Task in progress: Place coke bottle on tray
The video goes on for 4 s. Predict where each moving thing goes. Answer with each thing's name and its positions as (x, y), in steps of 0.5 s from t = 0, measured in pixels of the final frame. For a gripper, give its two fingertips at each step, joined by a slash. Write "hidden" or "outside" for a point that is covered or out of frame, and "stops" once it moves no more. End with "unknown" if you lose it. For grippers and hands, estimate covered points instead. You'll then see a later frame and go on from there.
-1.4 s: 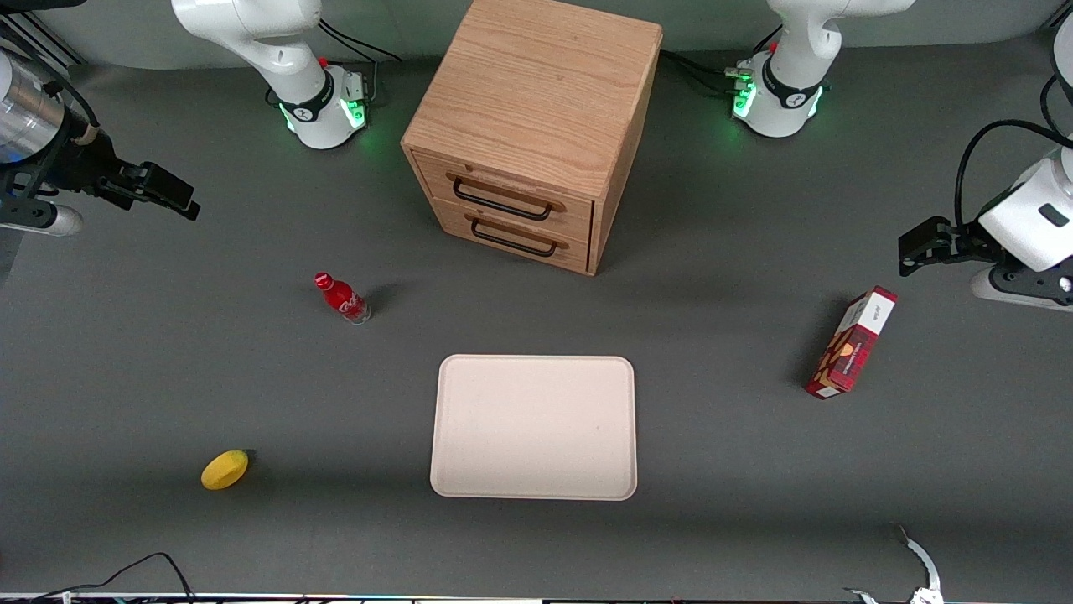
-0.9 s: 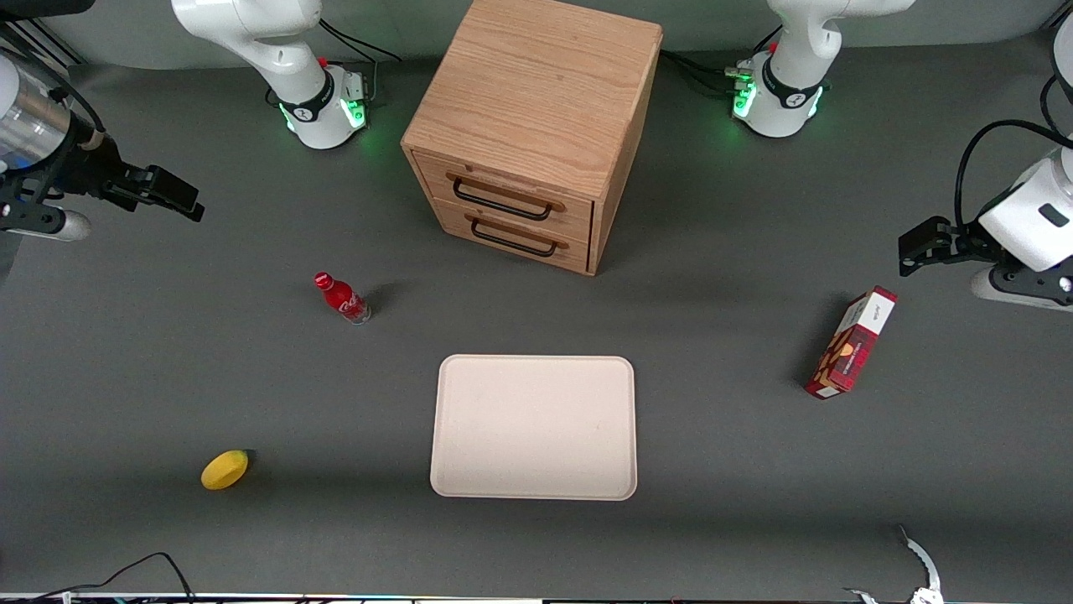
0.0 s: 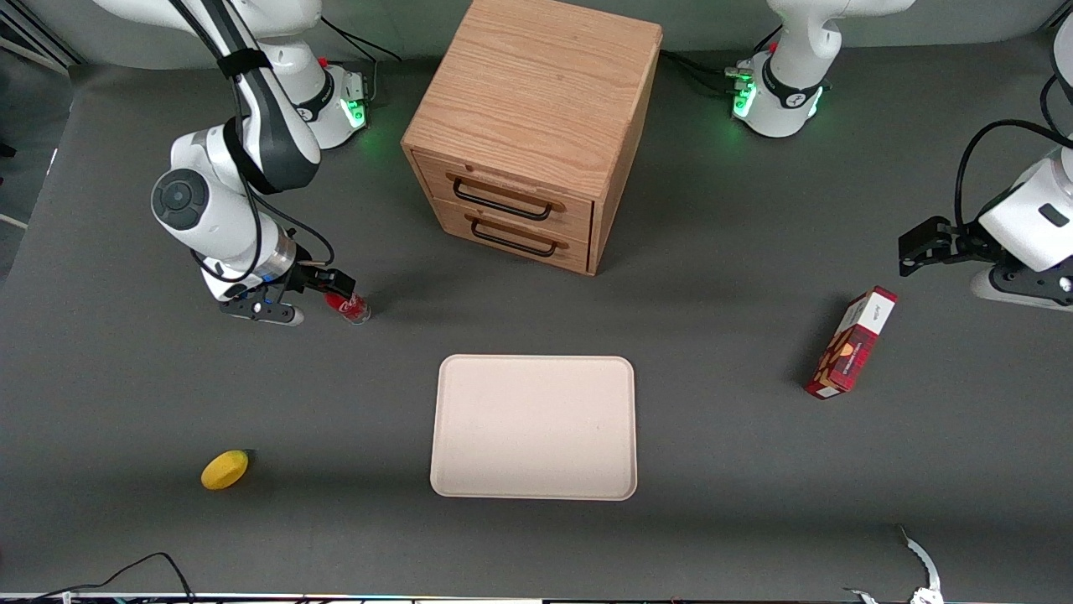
red coke bottle: (342, 299) (337, 296) (333, 293) (345, 315) (383, 373) (422, 420) (451, 452) stops
left gripper: (347, 295)/(352, 282) (335, 287)/(341, 272) (323, 279)/(329, 261) (328, 298)/(335, 281) (360, 363)/(369, 349) (410, 414)/(418, 401) (449, 450)/(457, 437) (413, 412)/(422, 398) (306, 301)/(315, 281)

